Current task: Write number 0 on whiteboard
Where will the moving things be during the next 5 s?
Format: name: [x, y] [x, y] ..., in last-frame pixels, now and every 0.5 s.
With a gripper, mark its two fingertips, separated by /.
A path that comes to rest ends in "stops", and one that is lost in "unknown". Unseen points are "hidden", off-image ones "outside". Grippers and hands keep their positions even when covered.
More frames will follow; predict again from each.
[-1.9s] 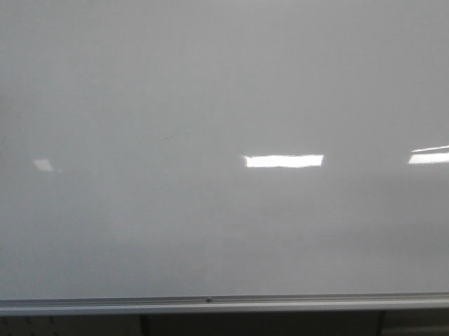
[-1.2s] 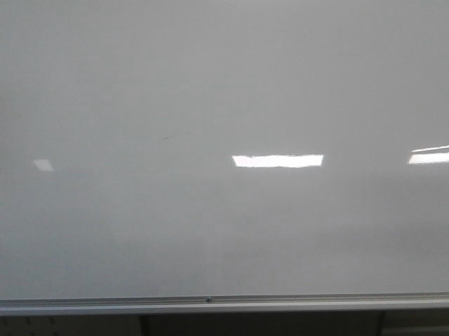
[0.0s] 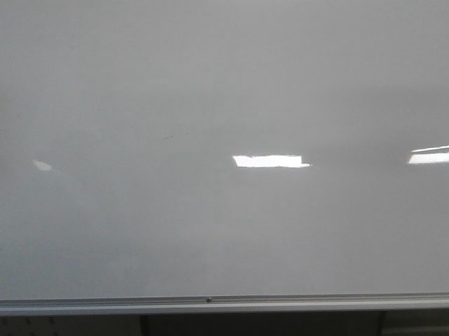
white marker with taped attachment: hidden hidden hidden hidden hidden hidden hidden [196, 104] [213, 107] [220, 109] [220, 109]
left gripper: outside outside outside outside [3, 146]/[5, 138] [1, 134]/[3, 127] outside [178, 196]/[188, 176] [188, 214]/[201, 192] [192, 223]/[208, 199] [192, 223]/[208, 199]

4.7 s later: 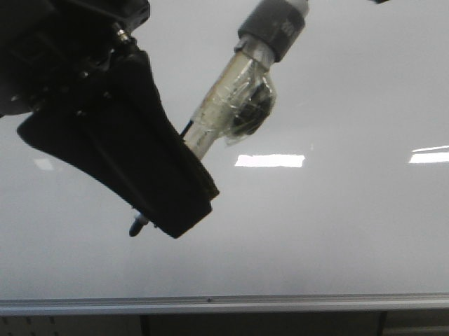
white marker with taped attachment: [220, 109] [220, 109] [222, 109] [228, 112] [327, 126] [365, 109] [346, 58] [309, 13] [286, 9] [292, 14] [316, 18]
left gripper: [192, 223]/[208, 199] [192, 223]/[208, 199] [194, 223]/[209, 200] [231, 195]/[240, 170] [240, 195]/[249, 168] [229, 188]/[240, 162] [214, 180]/[226, 157] stops
right gripper: outside [247, 1]/[265, 57] [237, 24]/[246, 45] [241, 29]/[250, 48] [322, 62]/[339, 71] [354, 56]/[373, 61] [351, 35]/[370, 40] outside outside outside outside

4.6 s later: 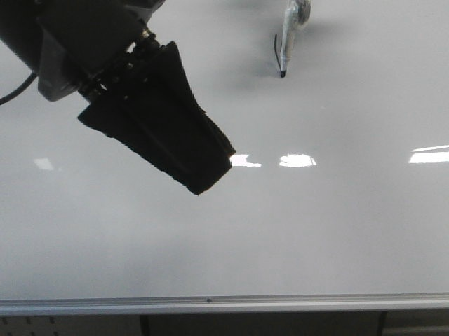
white marker with taped attachment: [295, 15] [323, 19] [326, 13] [304, 9] [280, 13] [306, 23] [312, 43] [265, 76] [265, 80] [261, 94] [153, 105]
left gripper: [214, 180]/[226, 157] [214, 180]/[226, 157] [214, 180]/[226, 157] [214, 180]/[226, 157] [214, 180]/[226, 157] [221, 190]/[233, 166] [255, 180]/[267, 151] [327, 134]/[339, 97] [296, 137]/[305, 108] [274, 150]/[285, 125] [161, 147]/[168, 128]

